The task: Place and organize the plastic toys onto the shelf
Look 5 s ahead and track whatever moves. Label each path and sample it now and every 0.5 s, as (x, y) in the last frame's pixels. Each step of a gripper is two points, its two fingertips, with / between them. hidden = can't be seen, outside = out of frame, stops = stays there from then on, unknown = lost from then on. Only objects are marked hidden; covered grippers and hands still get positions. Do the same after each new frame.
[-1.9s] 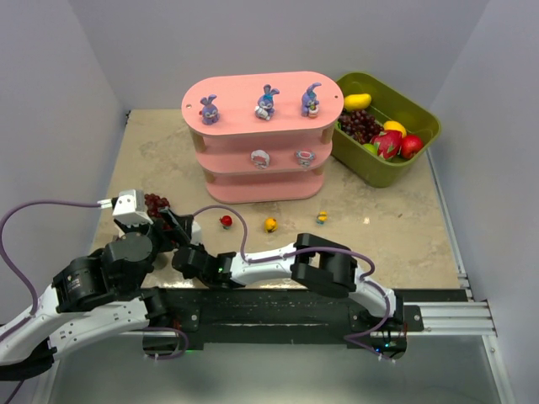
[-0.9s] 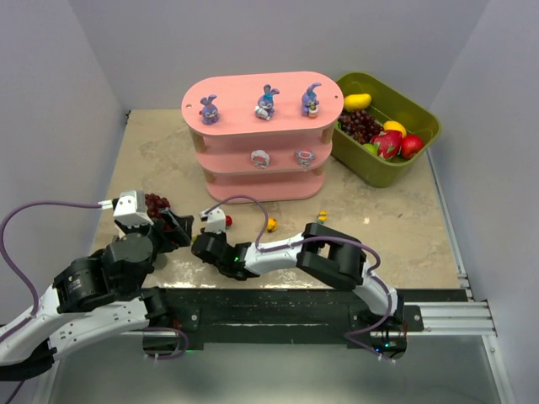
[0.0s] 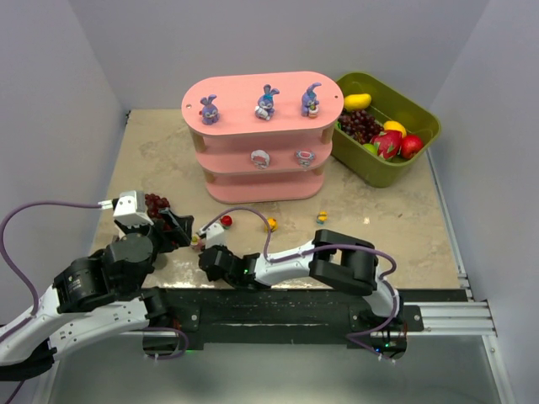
robot's right gripper: (206, 262)/(206, 262) (199, 253)/(199, 253) (207, 237)/(207, 237) (218, 244)/(225, 239) (196, 260)/(215, 245) (183, 254)/(206, 238) (186, 250)/(208, 235) (187, 245)/(207, 233) (193, 239)/(201, 235) (187, 243)/(208, 231) (178, 234)/(197, 225)

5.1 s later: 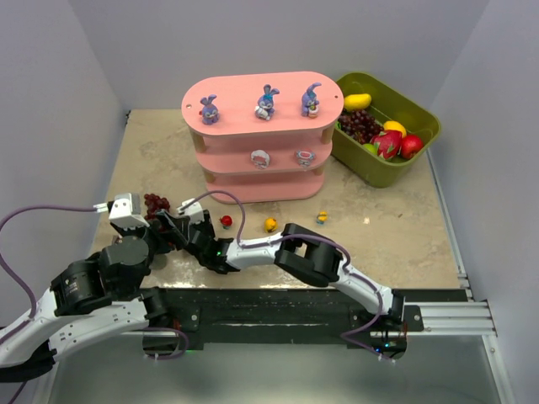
pink figurine with yellow-green top: hidden hidden hidden hidden hidden hidden hidden (207, 173) (215, 162) hidden hidden
robot's left gripper: (159, 220)/(187, 216) (159, 220)/(187, 216) (158, 220)/(186, 216) (158, 220)/(186, 216) (157, 220)/(185, 215) (156, 220)/(183, 215) (141, 218)/(165, 212) (157, 224)/(181, 220) (167, 229)/(192, 225) stops
robot's right gripper: (178, 231)/(198, 223) (181, 226)/(197, 219) (178, 228)/(197, 216) (180, 227)/(192, 218) (184, 226)/(194, 219) (180, 211)/(192, 204) (188, 197)/(200, 190) (211, 176)/(224, 170) (212, 166)/(225, 160) stops

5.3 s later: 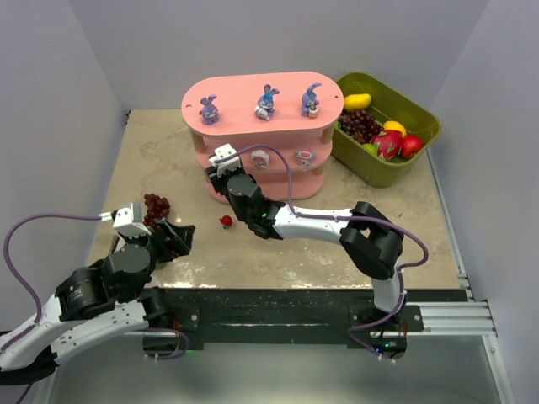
robot's right gripper: (215, 167)/(226, 161) (212, 166)/(227, 160) (210, 168)/(231, 159) (213, 167)/(236, 157) (221, 165)/(233, 160) (223, 169)/(224, 168) (223, 170)/(224, 170) (226, 165)/(226, 165) (225, 161)/(225, 161) (226, 160)/(226, 160) (227, 165)/(238, 161)

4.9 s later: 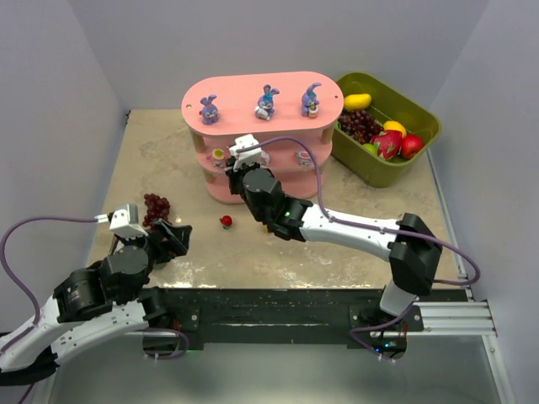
round orange-yellow figurine: (270, 225) (270, 225) (270, 225) (270, 225) (270, 225) (270, 225) (270, 225) (272, 223) (272, 213) (267, 196) hidden
robot's left gripper: (164, 231)/(189, 226) (165, 231)/(191, 226) (177, 228)/(207, 225) (179, 231)/(207, 229) (180, 231)/(207, 232) (180, 231)/(207, 232) (178, 230)/(205, 231) stops
robot's right gripper: (227, 164)/(232, 162) (263, 193)/(287, 187) (273, 227)/(301, 219) (266, 235)/(290, 224) (268, 237)/(288, 225) (262, 235)/(280, 223) (259, 230)/(275, 220) (263, 227)/(273, 221) (267, 221)/(278, 216) (259, 201)/(272, 198) (259, 200)/(271, 198)

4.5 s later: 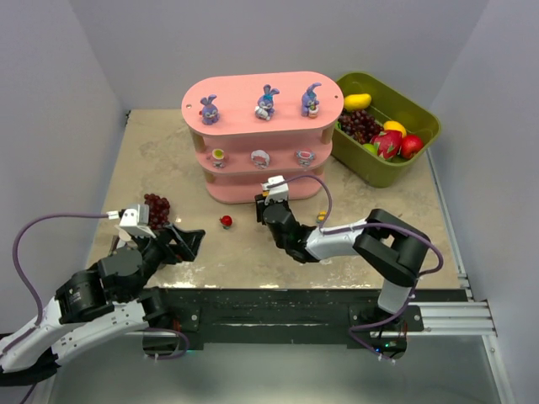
robot's right gripper: (259, 201)/(272, 198) (259, 200)/(271, 198) (263, 196)/(275, 194) (262, 192)/(273, 191) (261, 191)/(273, 189) (258, 191)/(276, 189) (258, 191)/(281, 189) (261, 188)/(285, 184) (266, 189)/(285, 186) (274, 193)/(275, 193) (269, 198)/(269, 198)

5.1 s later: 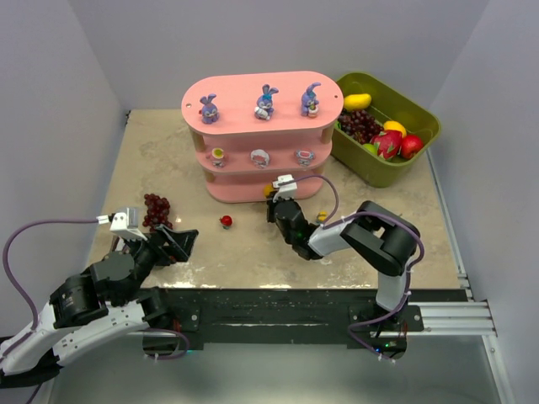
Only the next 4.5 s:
robot's right gripper: (268, 198)/(268, 198) (265, 195)/(265, 195) (266, 198)/(266, 198) (281, 197)/(285, 196) (311, 211)/(336, 219) (316, 220)/(336, 225) (315, 218)/(331, 222) (318, 215)/(328, 218) (317, 215)/(326, 217) (312, 209)/(321, 211)

